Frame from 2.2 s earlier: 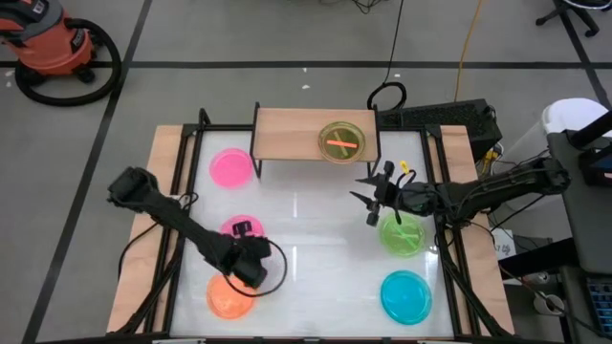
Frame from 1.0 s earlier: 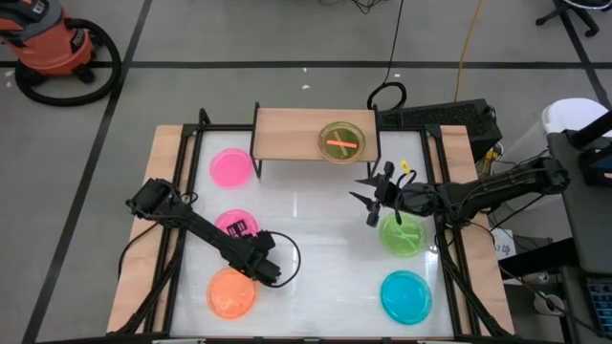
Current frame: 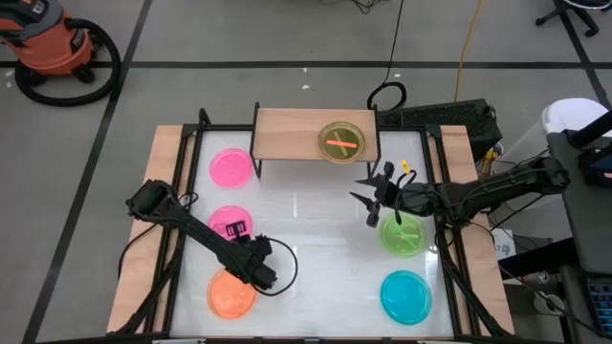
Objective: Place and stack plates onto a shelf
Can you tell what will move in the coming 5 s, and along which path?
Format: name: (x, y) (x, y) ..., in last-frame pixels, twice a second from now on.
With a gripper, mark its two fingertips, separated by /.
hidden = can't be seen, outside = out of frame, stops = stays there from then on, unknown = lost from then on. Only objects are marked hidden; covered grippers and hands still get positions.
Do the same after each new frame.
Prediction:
pink plate: (230, 226) (229, 224) (228, 222) (248, 224) (295, 184) (335, 140) (339, 141) stops
robot's left gripper: (245, 242)/(247, 248) (246, 234)/(250, 244) (237, 230)/(240, 238) (250, 241)/(250, 242) (287, 205)/(287, 205) (320, 158)/(320, 158) (329, 145)/(327, 150) (323, 138)/(322, 152) (287, 156)/(288, 167) (276, 179)/(277, 189) (276, 180)/(277, 190)
robot's right gripper: (351, 192)/(354, 181) (351, 192)/(354, 182) (351, 192)/(354, 182) (350, 192)/(354, 181) (366, 172)/(371, 161) (367, 174)/(371, 163) (367, 173)/(372, 162) (365, 178)/(369, 168) (363, 194)/(365, 184) (369, 205)/(371, 196) (372, 223)/(374, 215)

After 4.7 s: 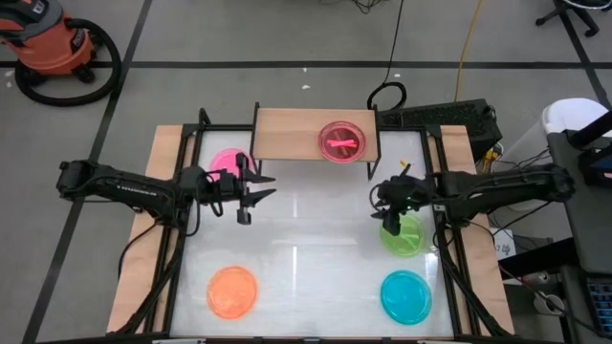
robot's right gripper: (372, 216)/(374, 207) (373, 224)/(375, 215) (385, 222)/(388, 214) (392, 220)/(396, 213) (393, 219)/(397, 213) (380, 212)/(385, 206) (383, 211)/(388, 205) (381, 216)/(384, 209) (374, 216)/(377, 209) (365, 225)/(366, 218) (378, 245)/(378, 237)

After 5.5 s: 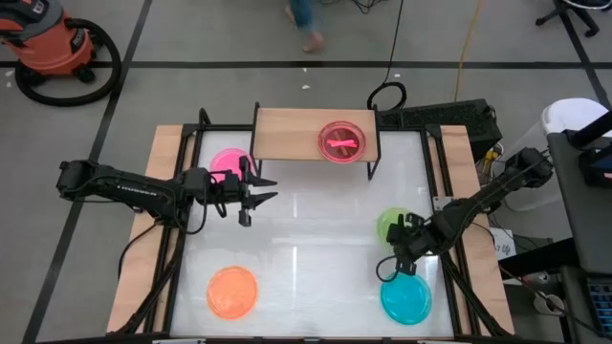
green plate: (399, 228) (399, 228) (400, 224) (400, 224) (400, 222) (385, 223) (366, 225) (348, 226) (325, 198) (302, 162) (284, 133)
robot's left gripper: (278, 183)/(278, 193) (278, 183)/(278, 193) (278, 184)/(278, 193) (278, 184)/(278, 193) (278, 184)/(279, 193) (278, 184)/(279, 193) (278, 184)/(279, 193) (276, 184)/(276, 194) (256, 185)/(256, 195) stops
robot's right gripper: (396, 253)/(398, 245) (399, 260)/(401, 252) (400, 257)/(401, 249) (399, 252)/(400, 244) (403, 245)/(405, 237) (403, 238)/(404, 237) (389, 246)/(389, 246) (358, 247)/(358, 247) (325, 203)/(325, 203) (306, 148)/(306, 148) (283, 148)/(283, 148)

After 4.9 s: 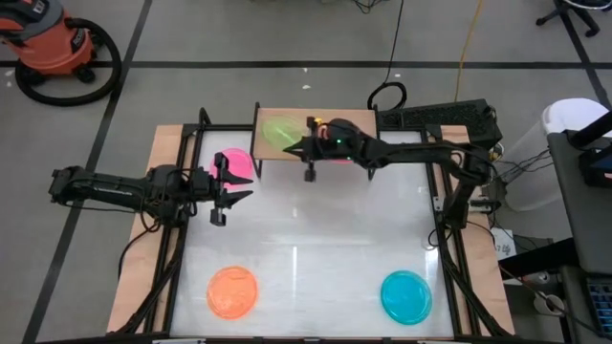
pink plate: (231, 167) (231, 167) (231, 167) (232, 167) (232, 167) (231, 166) (228, 164) (225, 143) (249, 127) (286, 133) (289, 134)
robot's left gripper: (253, 181)/(253, 191) (254, 182)/(254, 192) (257, 183)/(257, 193) (254, 176)/(257, 184) (243, 178)/(246, 184) (237, 176)/(240, 182) (238, 177)/(239, 179) (231, 169)/(231, 169) (257, 145)/(257, 145) (286, 154)/(286, 155) (286, 148)/(287, 157)
robot's right gripper: (284, 149)/(284, 149) (285, 150)/(285, 150) (285, 152)/(286, 146) (308, 173)/(307, 165) (345, 217)/(344, 209) (352, 234)/(351, 225) stops

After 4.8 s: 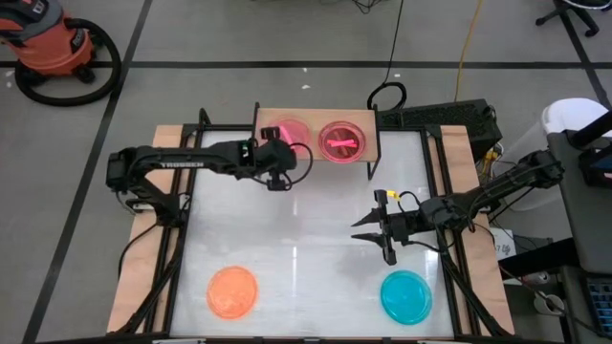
teal plate: (405, 297) (405, 297) (405, 297) (405, 297) (405, 297) (405, 297) (401, 299) (373, 282) (337, 238) (321, 179) (298, 163)
robot's left gripper: (287, 151)/(287, 156) (267, 139)/(271, 149) (258, 172)/(261, 183) (255, 176)/(258, 187) (257, 182)/(259, 192) stops
robot's right gripper: (352, 234)/(351, 225) (353, 232)/(352, 224) (353, 236)/(352, 228) (362, 256)/(362, 249) (387, 268)/(387, 262) (389, 277)/(389, 271) (397, 276)/(397, 273) (379, 262)/(379, 262) (345, 218)/(345, 217) (339, 161)/(339, 161) (317, 144)/(317, 144)

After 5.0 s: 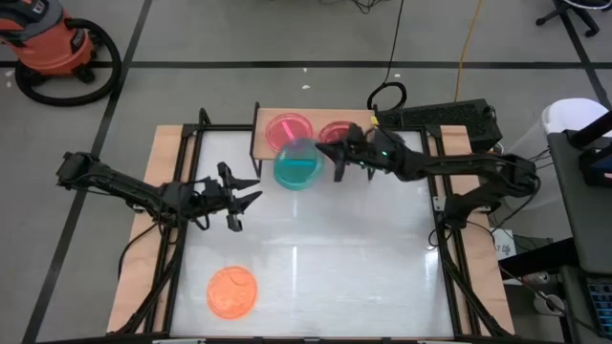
teal plate: (298, 163) (287, 143) (290, 122) (290, 126) (290, 131) stops
robot's left gripper: (260, 181)/(263, 192) (254, 184)/(256, 195) (255, 184)/(256, 195) (255, 180)/(257, 191) (258, 188)/(259, 199) (272, 215)/(272, 225) (257, 237)/(256, 245) (247, 239)/(246, 247) (244, 250)/(244, 257) (241, 263)/(239, 270) (238, 261)/(237, 268)
robot's right gripper: (317, 144)/(317, 144) (306, 126)/(306, 126) (309, 113)/(309, 113) (309, 112)/(311, 111) (304, 122)/(306, 117) (313, 172)/(313, 164) (340, 202)/(340, 193) (360, 210)/(359, 201) stops

